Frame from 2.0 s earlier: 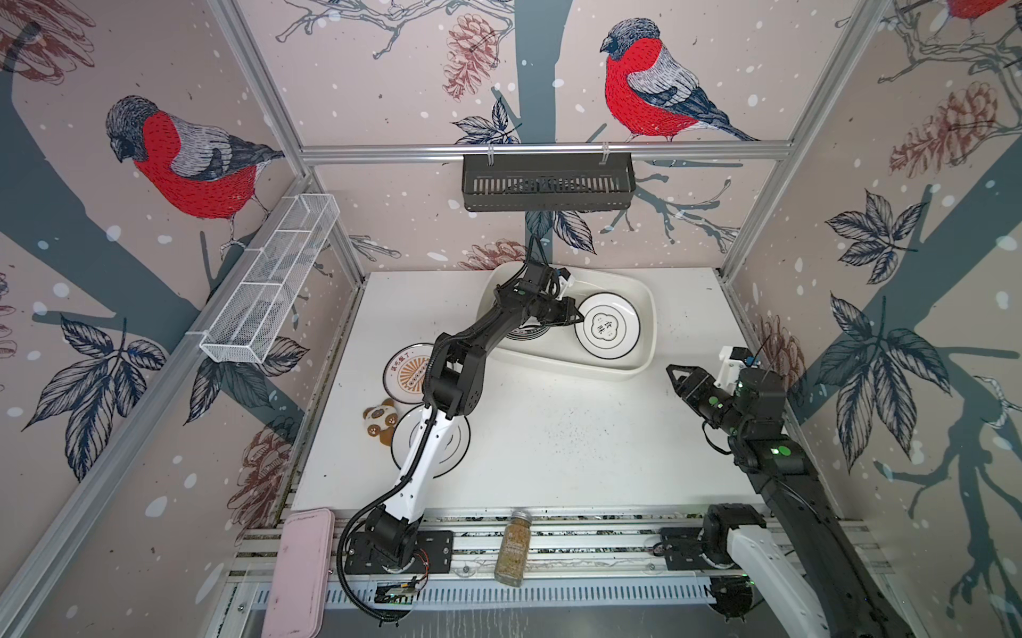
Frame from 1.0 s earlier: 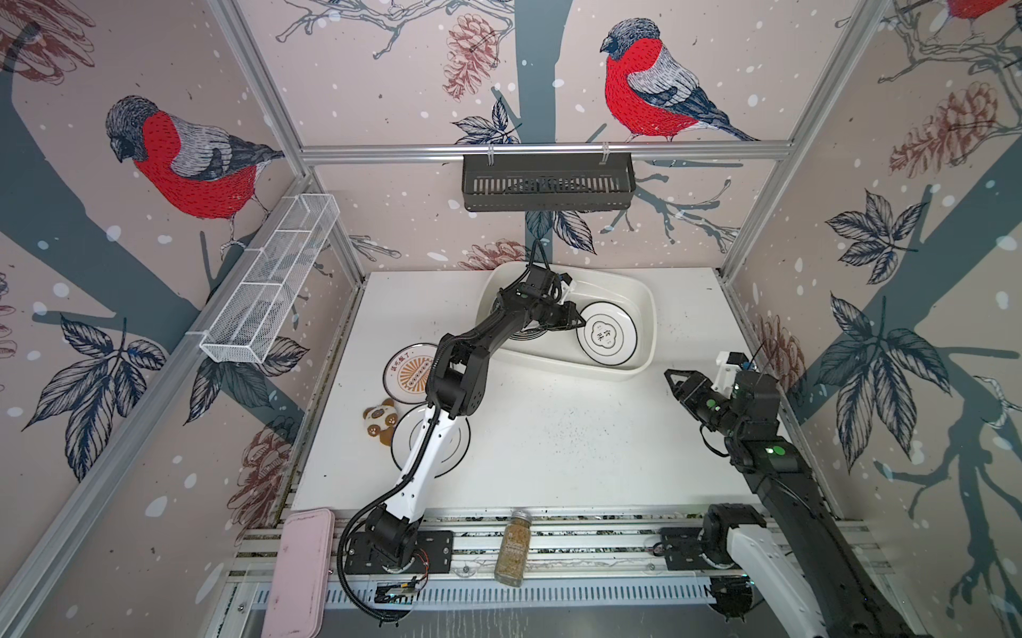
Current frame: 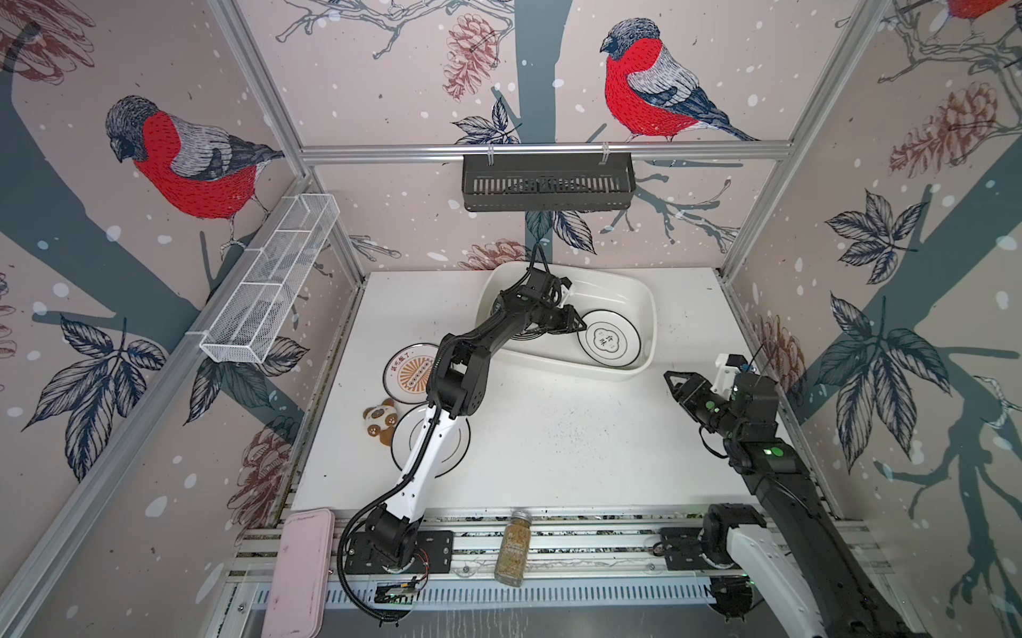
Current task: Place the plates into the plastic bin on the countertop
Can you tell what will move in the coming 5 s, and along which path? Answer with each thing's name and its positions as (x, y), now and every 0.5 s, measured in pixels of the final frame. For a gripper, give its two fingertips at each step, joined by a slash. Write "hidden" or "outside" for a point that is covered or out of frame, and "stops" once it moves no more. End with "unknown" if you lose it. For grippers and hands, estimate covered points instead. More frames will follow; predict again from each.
robot's left gripper: (581, 328)/(587, 327) (578, 327)/(586, 327) (577, 328)/(585, 328) (576, 327)/(585, 327) (571, 290)/(586, 293) (497, 284)/(526, 295) (428, 286)/(465, 293) (430, 294)/(465, 301) stops
robot's right gripper: (666, 373)/(674, 383) (666, 372)/(674, 382) (666, 370)/(674, 380) (667, 368)/(675, 378) (651, 364)/(659, 371) (567, 395)/(576, 395) (504, 428)/(515, 425) (478, 436)/(488, 435) (466, 437)/(475, 436) (459, 429)/(466, 429) (461, 428)/(466, 427)

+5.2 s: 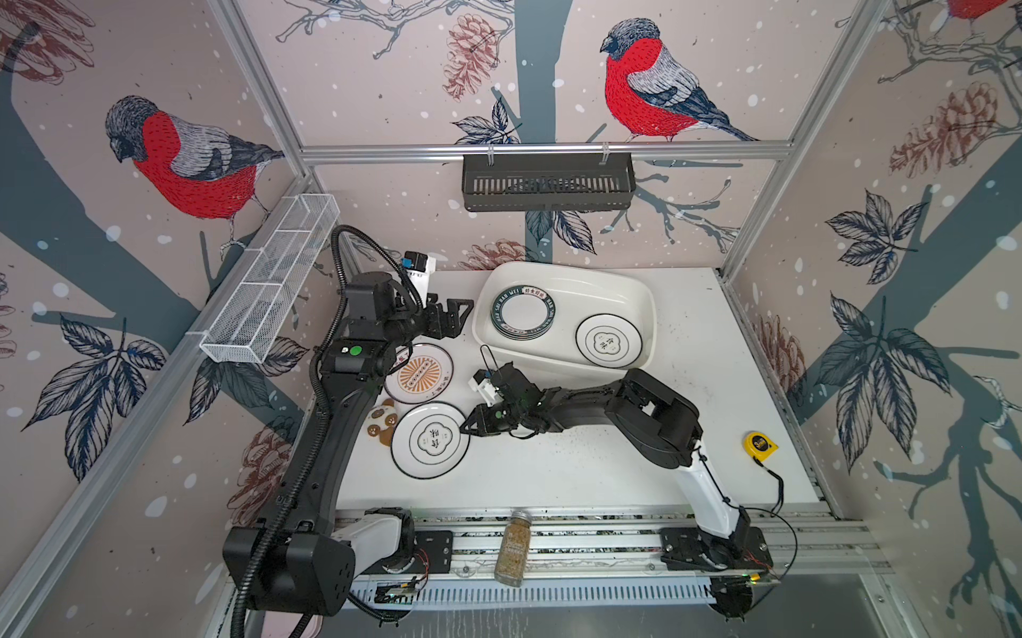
white plate with dark rim: (431, 439) (434, 436) (440, 430) (445, 425) (470, 398) (499, 370) (551, 352) (578, 346) (587, 342) (592, 340) (595, 340)
robot's left gripper: (437, 296)/(471, 303) (438, 296)/(472, 303) (437, 294)/(471, 301) (432, 283)/(468, 292) (426, 272)/(465, 285) (466, 274)/(501, 293) (508, 285)/(534, 292) (526, 316)/(546, 316) (548, 327)/(562, 329) (558, 331)/(565, 332) (563, 332)/(564, 331)
robot's right gripper: (462, 427)/(466, 427) (465, 427)/(467, 427) (470, 422)/(471, 422) (477, 407)/(478, 407) (490, 387)/(490, 386) (532, 362)/(533, 362) (592, 349)/(593, 349) (614, 346)/(615, 346) (623, 342)/(623, 342) stops

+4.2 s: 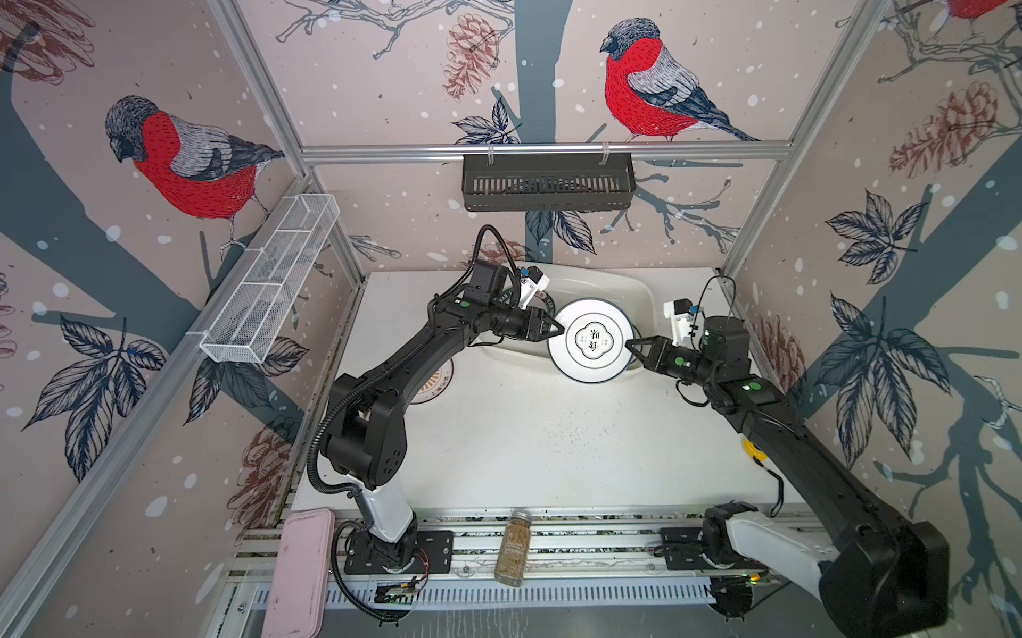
white plate with dark rim: (591, 340) (594, 340) (597, 340) (598, 325) (601, 319) (603, 322) (606, 325) stops
robot's left gripper: (554, 329)/(563, 330) (561, 331)/(564, 332) (564, 331)/(566, 331) (565, 314)/(567, 315) (572, 302)/(574, 302) (579, 307)/(581, 307) (583, 315)/(585, 315) stops
robot's right gripper: (626, 343)/(627, 343) (629, 344)/(629, 344) (626, 343)/(630, 345) (648, 332)/(657, 337) (667, 345)/(677, 351) (665, 357)/(675, 364) stops

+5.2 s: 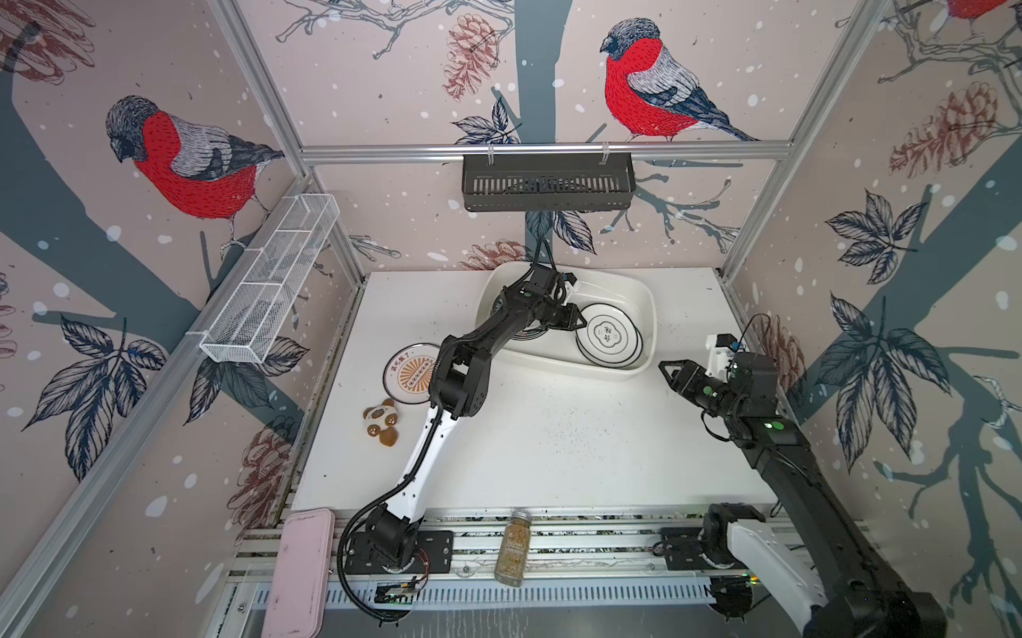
robot's left gripper: (581, 323)/(587, 324) (579, 326)/(587, 327) (576, 327)/(589, 328) (576, 316)/(594, 318) (573, 302)/(594, 310) (502, 308)/(528, 322) (422, 327)/(453, 337) (392, 339)/(422, 345) (391, 344)/(418, 349) (393, 355)/(417, 359) (398, 362)/(420, 366)
robot's right gripper: (660, 363)/(670, 371) (660, 363)/(670, 370) (660, 363)/(670, 370) (661, 361)/(672, 369) (663, 357)/(674, 365) (657, 362)/(668, 368) (648, 366)/(660, 372) (641, 371)/(652, 376) stops

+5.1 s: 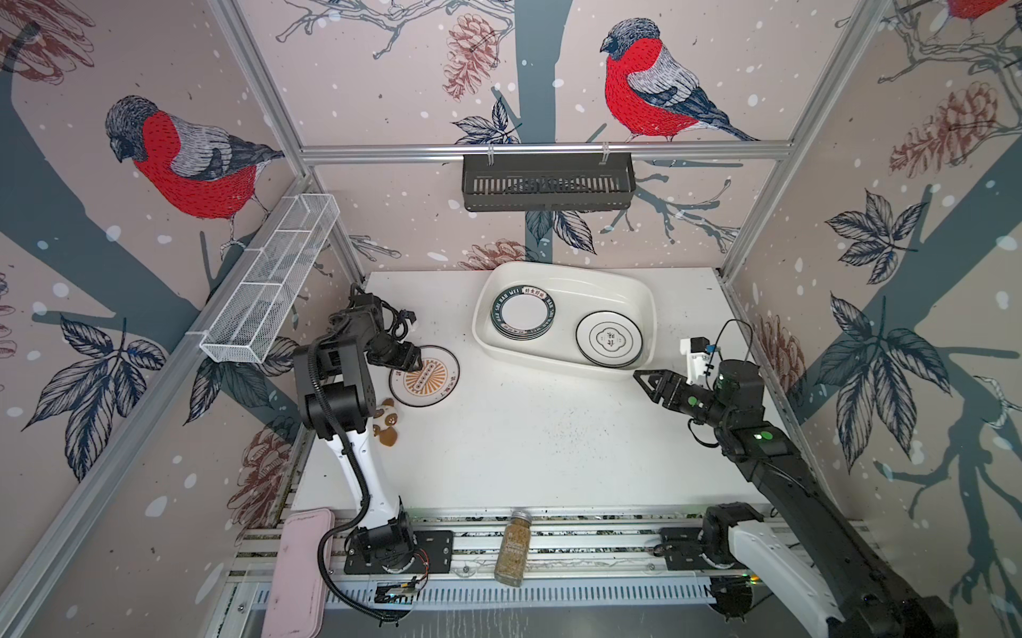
plate with orange sunburst: (425, 375) (438, 381) (455, 390) (475, 403) (496, 418) (499, 421) stops
robot's left gripper: (399, 364)/(421, 368) (411, 369)/(430, 375) (431, 376)/(448, 384) (449, 385)/(463, 396) (469, 399)/(481, 411) (469, 399)/(481, 412) (472, 402)/(483, 415) (473, 404)/(484, 417) (473, 406)/(483, 419) (468, 397)/(479, 414) (471, 357)/(484, 376)
robot's right gripper: (635, 373)/(646, 378) (620, 377)/(630, 381) (592, 393)/(602, 395) (565, 413)/(574, 415) (544, 427)/(553, 429) (533, 430)/(541, 433) (529, 430)/(534, 433) (529, 430)/(533, 432) stops

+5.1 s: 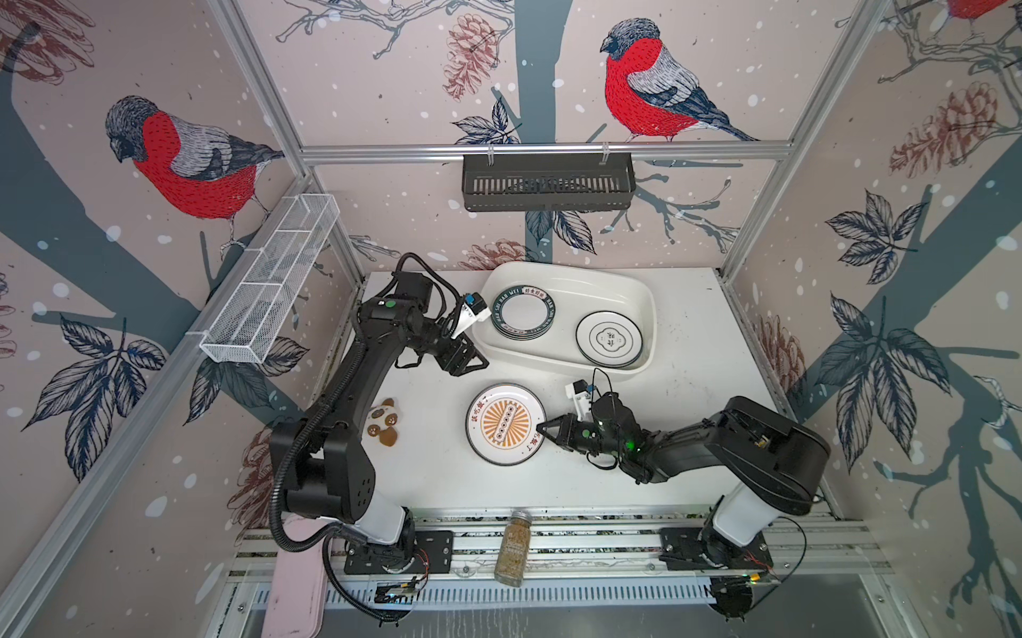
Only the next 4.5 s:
plate with orange sunburst: (505, 424) (503, 419) (532, 394) (560, 368) (584, 345) (589, 337) (592, 330) stops
robot's left gripper: (473, 346)/(487, 365) (477, 288)/(501, 308) (481, 278)/(510, 297) (514, 302)/(536, 318) (524, 306)/(544, 319) (542, 317)/(560, 326) (554, 327)/(566, 333) (556, 327)/(564, 329) (556, 324)/(560, 326) (557, 322)/(559, 322)
robot's right gripper: (537, 427)/(537, 427) (537, 418)/(537, 418) (565, 395)/(565, 395) (599, 368)/(600, 368) (618, 353)/(618, 353) (624, 345)/(625, 346) stops

